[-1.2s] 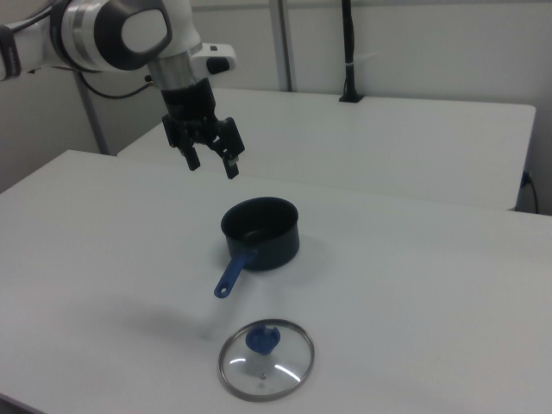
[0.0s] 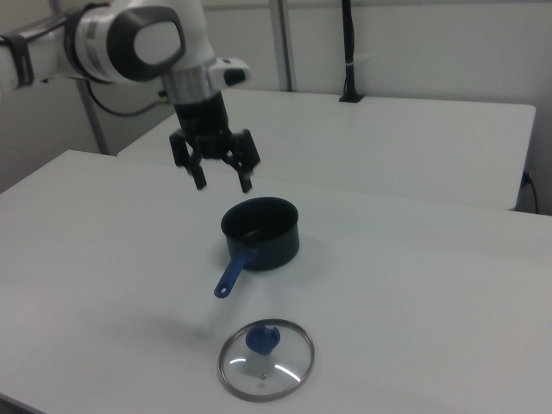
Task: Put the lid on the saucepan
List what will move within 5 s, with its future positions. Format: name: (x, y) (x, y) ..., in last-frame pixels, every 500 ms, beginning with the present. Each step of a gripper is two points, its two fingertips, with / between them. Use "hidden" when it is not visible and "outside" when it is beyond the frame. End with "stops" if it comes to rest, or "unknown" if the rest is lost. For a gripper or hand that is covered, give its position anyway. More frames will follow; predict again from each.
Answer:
glass lid with blue knob: (266, 358) (266, 358) (266, 358) (266, 358) (266, 358) (265, 357) (277, 330) (277, 290) (267, 250) (258, 210) (256, 207)
gripper: (247, 190)/(206, 188) (299, 275)/(248, 272) (311, 339)/(263, 329) (293, 336)/(251, 320) (284, 341)/(246, 327) (281, 342)/(252, 331) (287, 323)/(258, 313) (309, 255)/(281, 243) (284, 199)/(266, 187) (260, 196)/(250, 181) (268, 201)/(260, 185)

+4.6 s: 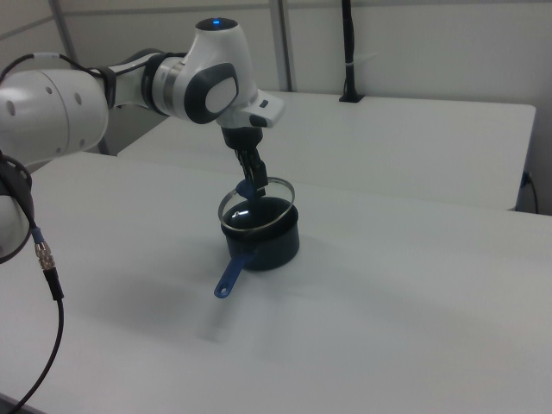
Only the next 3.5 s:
glass lid with blue knob: (256, 204) (256, 208) (255, 213) stops
gripper: (262, 196)/(252, 180) (267, 202)/(259, 186) (264, 204)/(255, 189) (266, 211)/(254, 191) (266, 176)/(254, 152) (215, 166)/(205, 144) (210, 173)/(185, 159) (224, 168)/(187, 160)

